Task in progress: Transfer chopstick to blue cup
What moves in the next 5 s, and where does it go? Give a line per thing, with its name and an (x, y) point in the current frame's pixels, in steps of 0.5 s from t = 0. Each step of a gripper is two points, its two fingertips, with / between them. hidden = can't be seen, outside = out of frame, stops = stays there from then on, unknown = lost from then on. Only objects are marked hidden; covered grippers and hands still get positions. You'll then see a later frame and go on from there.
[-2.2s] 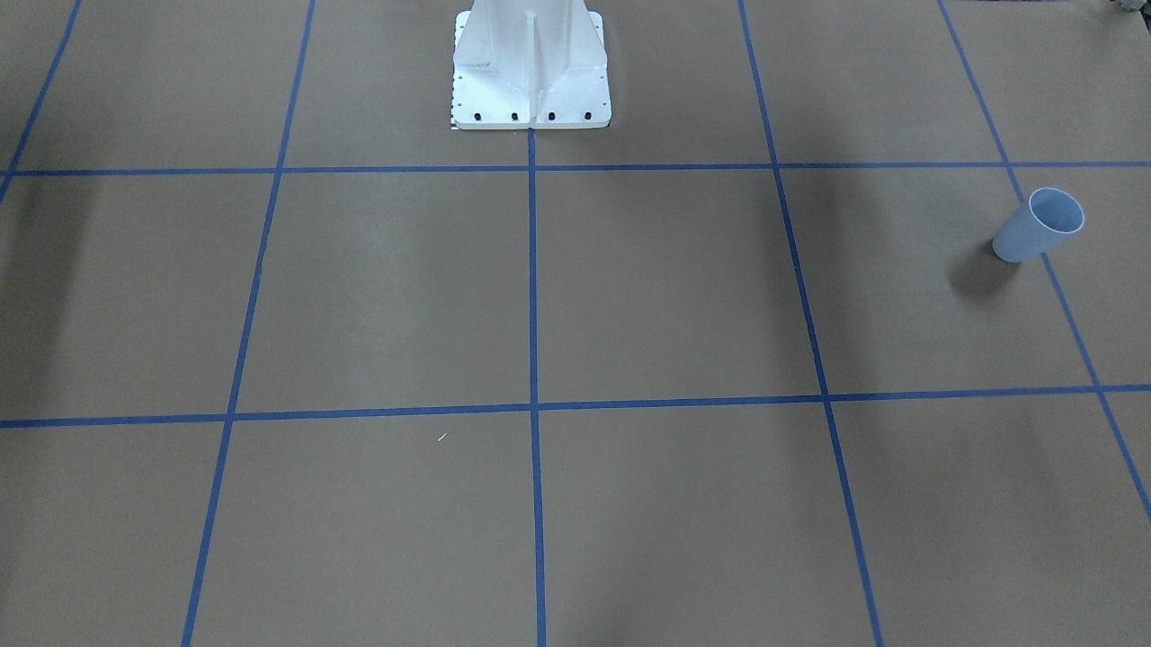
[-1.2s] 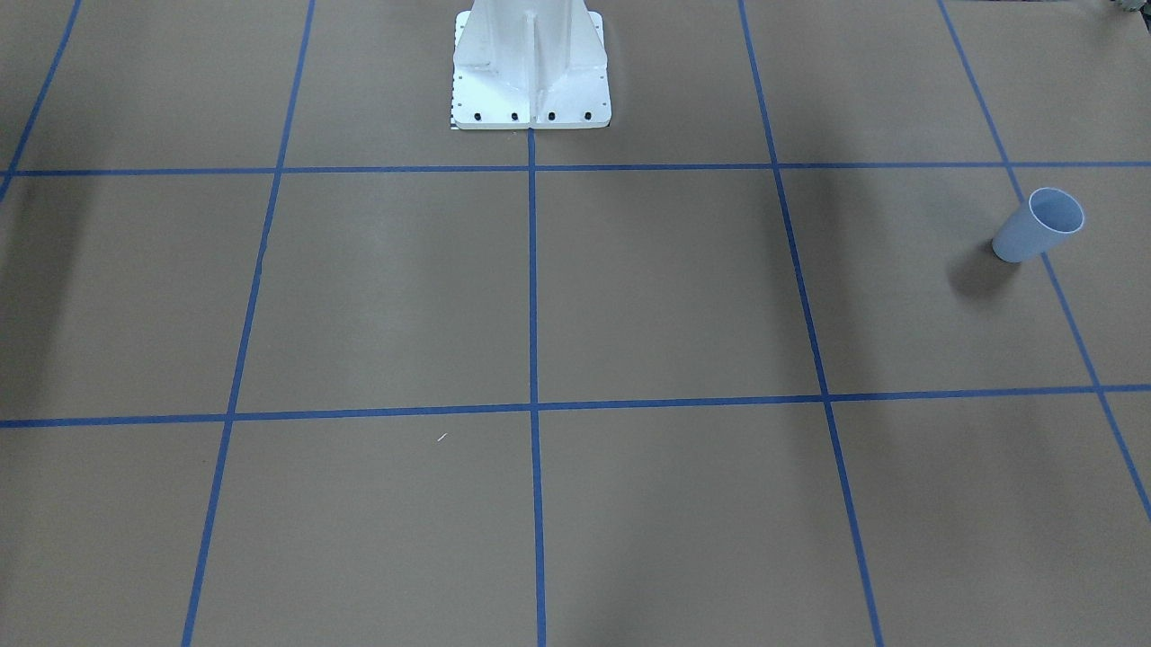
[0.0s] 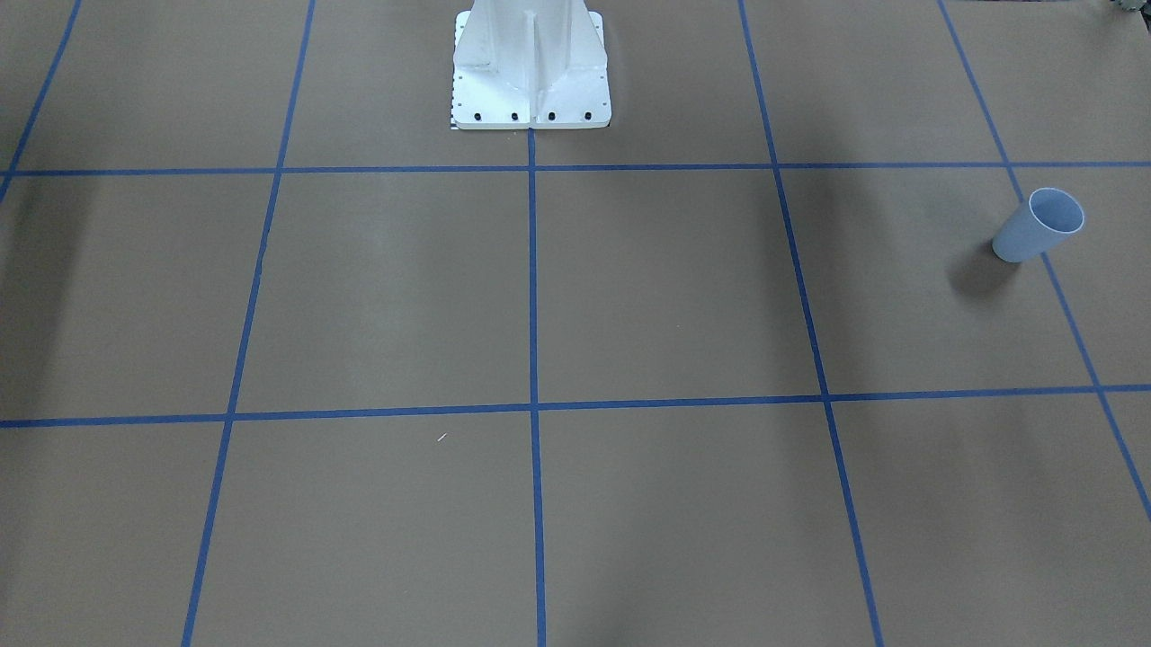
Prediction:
blue cup: (1038, 225) (1038, 225) (1038, 225) (1038, 225) (1038, 225) (1034, 225) (976, 244) (862, 284) (748, 324) (651, 345) (574, 343)
robot's left gripper: outside outside/(1148, 217) (1145, 203)/(1092, 204) (1115, 206)/(1062, 206) (1102, 217)/(1050, 217) (1071, 227)/(1049, 227) (1048, 225)/(1045, 225) (1005, 290)/(1002, 291) (835, 342)/(832, 343) (643, 333)/(640, 334) (589, 333)/(586, 334)

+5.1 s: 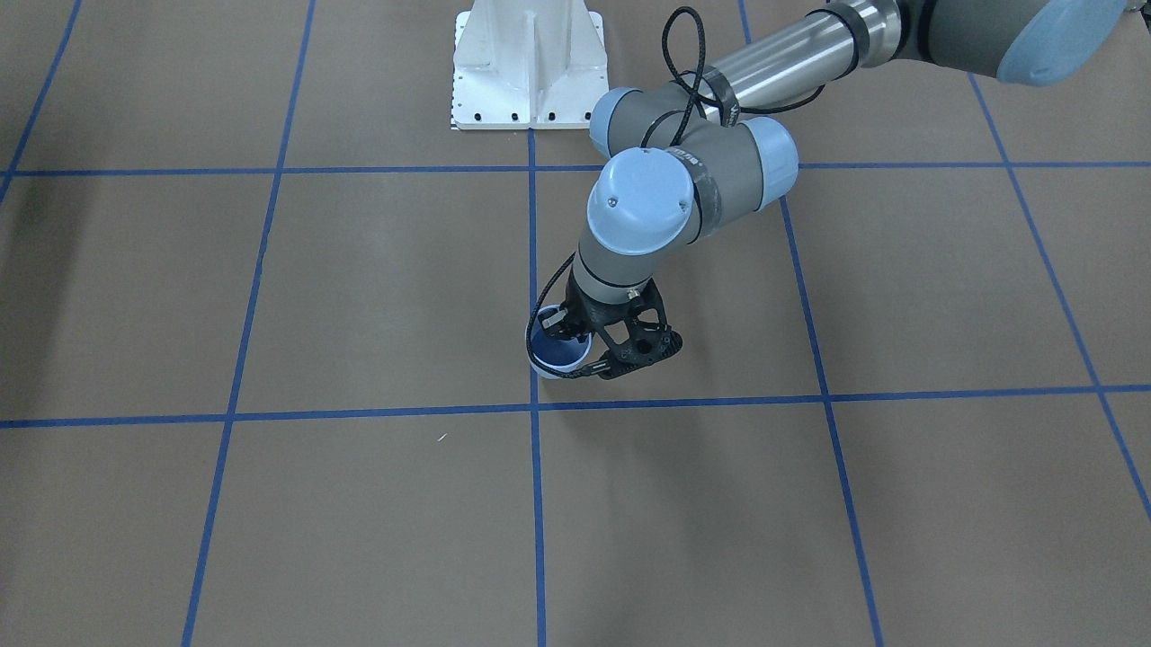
blue cup: (559, 343) (540, 338) stops
robot's left gripper: (583, 333)/(580, 334) (562, 330)/(559, 331) (571, 318)/(531, 330) (618, 310)/(547, 327) (661, 309)/(586, 324) (724, 308)/(647, 320) (787, 289)/(706, 298) (801, 274)/(720, 281) (803, 261)/(722, 267) (804, 252)/(722, 256) (802, 247)/(720, 250)

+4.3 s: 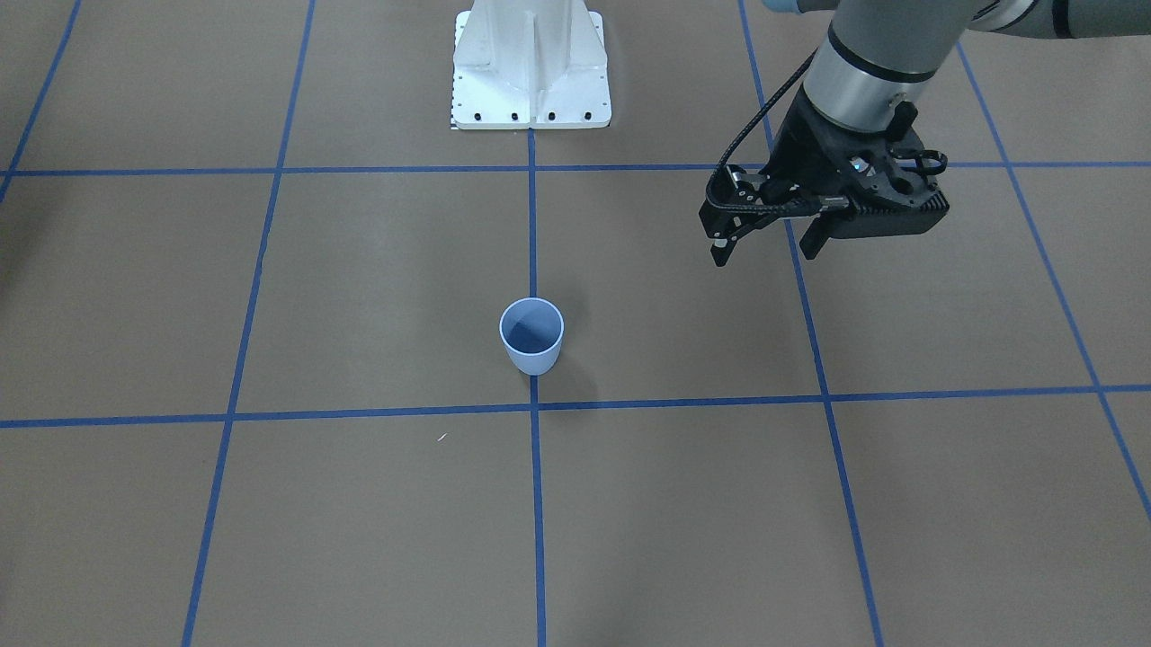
pink chopstick: hidden hidden hidden hidden hidden hidden hidden hidden (511, 227) (522, 246) (523, 263)
robot's left gripper: (802, 254)/(721, 258) (804, 250)/(722, 254) (800, 245)/(717, 248) (794, 242)/(711, 244) (798, 241)/(715, 243) (877, 244)/(795, 248) (1005, 259)/(926, 269) (1105, 269)/(1022, 274) (1114, 274)/(1032, 280) (1114, 288)/(1034, 295) (1115, 300)/(1036, 307)
robot's right gripper: outside outside outside outside outside outside (134, 211)/(128, 208) (431, 172)/(424, 170) (517, 149)/(510, 148) (531, 178)/(524, 177) (531, 193)/(524, 192)

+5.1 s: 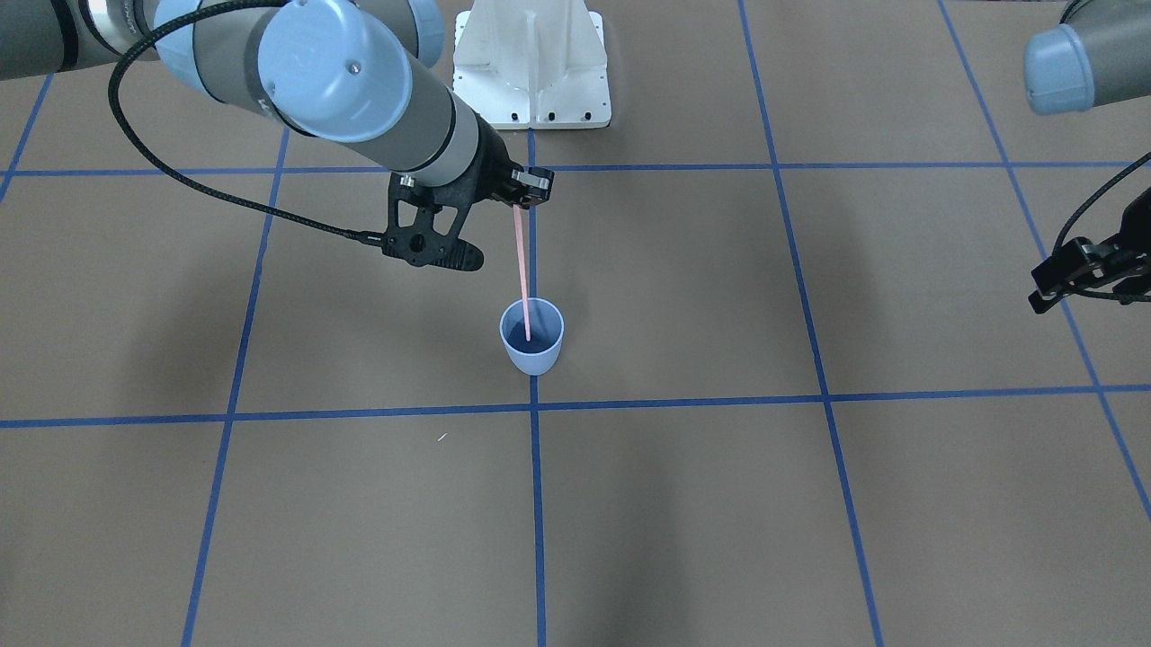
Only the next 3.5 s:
pink chopstick: (523, 266) (533, 280) (541, 293) stops
robot's left gripper: (1116, 300)/(1037, 307) (1115, 300)/(1036, 308) (1116, 300)/(1038, 307) (1136, 298)/(1057, 306) outside outside outside outside
robot's right gripper: (531, 199)/(524, 197) (540, 223)/(522, 220) (548, 253)/(487, 245) (352, 326)/(279, 325) outside outside outside outside

